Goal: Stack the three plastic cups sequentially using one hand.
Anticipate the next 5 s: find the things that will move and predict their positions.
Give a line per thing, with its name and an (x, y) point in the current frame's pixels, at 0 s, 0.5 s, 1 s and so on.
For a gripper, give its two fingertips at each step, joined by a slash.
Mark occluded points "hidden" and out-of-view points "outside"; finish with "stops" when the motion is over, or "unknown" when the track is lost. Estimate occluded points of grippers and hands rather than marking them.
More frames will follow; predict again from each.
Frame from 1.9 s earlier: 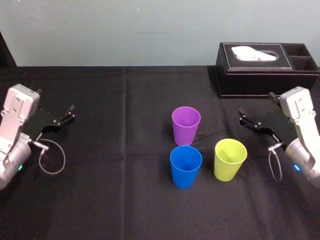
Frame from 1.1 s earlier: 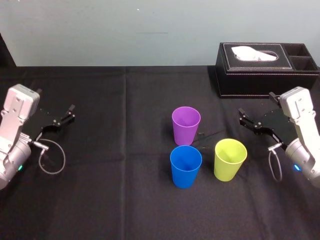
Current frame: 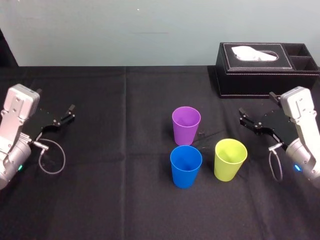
robot's right gripper: (241, 110)/(269, 96) (249, 118)/(277, 104) (262, 129)/(289, 113) (256, 157)/(279, 137) (243, 179)/(262, 155) (234, 183)/(252, 158) (230, 179)/(248, 156) (225, 176)/(244, 154) (221, 169)/(241, 148) (213, 165)/(232, 145) (213, 164)/(230, 146)

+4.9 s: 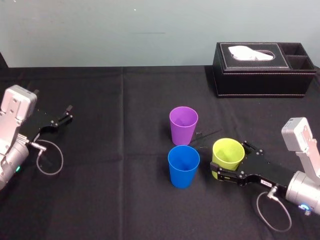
lime green plastic cup: (230, 159) (229, 158) (230, 158) (237, 139) (233, 118) (213, 103) (198, 99) (191, 100) (189, 102) (189, 104) (188, 111)
robot's right gripper: (212, 165)/(231, 145) (214, 162)/(228, 147) (214, 162)/(228, 147) (224, 144)/(240, 130) (218, 116)/(235, 102) (194, 105)/(211, 90) (180, 102)/(197, 87) (176, 103)/(192, 88) (174, 105)/(189, 91) stops

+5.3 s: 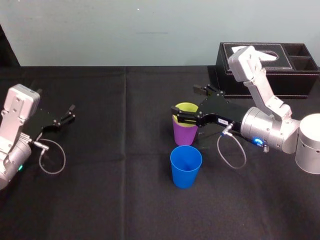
robot's right gripper: (171, 109)/(192, 90) (171, 109)/(192, 90) (186, 113)/(207, 93) (206, 138)/(226, 116) (208, 170)/(224, 145) (199, 184)/(215, 158) (196, 185)/(212, 159) (189, 185)/(203, 158) (178, 183)/(192, 156) (171, 180)/(185, 155) (170, 178)/(184, 154)

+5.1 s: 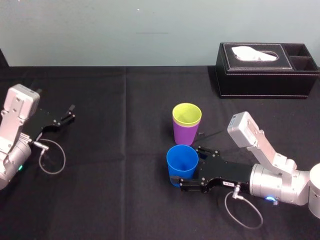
blue plastic cup: (182, 165) (181, 166) (188, 153) (196, 138) (197, 117) (198, 94) (193, 94) (190, 95) (189, 100) (188, 104) (188, 109)
robot's right gripper: (170, 178)/(184, 154) (172, 175)/(182, 156) (174, 170)/(185, 151) (185, 148)/(198, 130) (190, 116)/(205, 99) (187, 100)/(202, 85) (182, 100)/(197, 86) (179, 101)/(194, 87) (178, 105)/(192, 92) (178, 109)/(192, 95) (177, 110)/(194, 93)

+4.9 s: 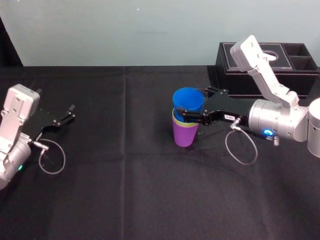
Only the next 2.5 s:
blue plastic cup: (188, 107) (186, 119) stops
robot's right gripper: (177, 110)/(194, 93) (176, 111)/(195, 92) (184, 101)/(205, 83) (220, 90)/(245, 76) (237, 101)/(261, 90) (238, 106)/(263, 96)

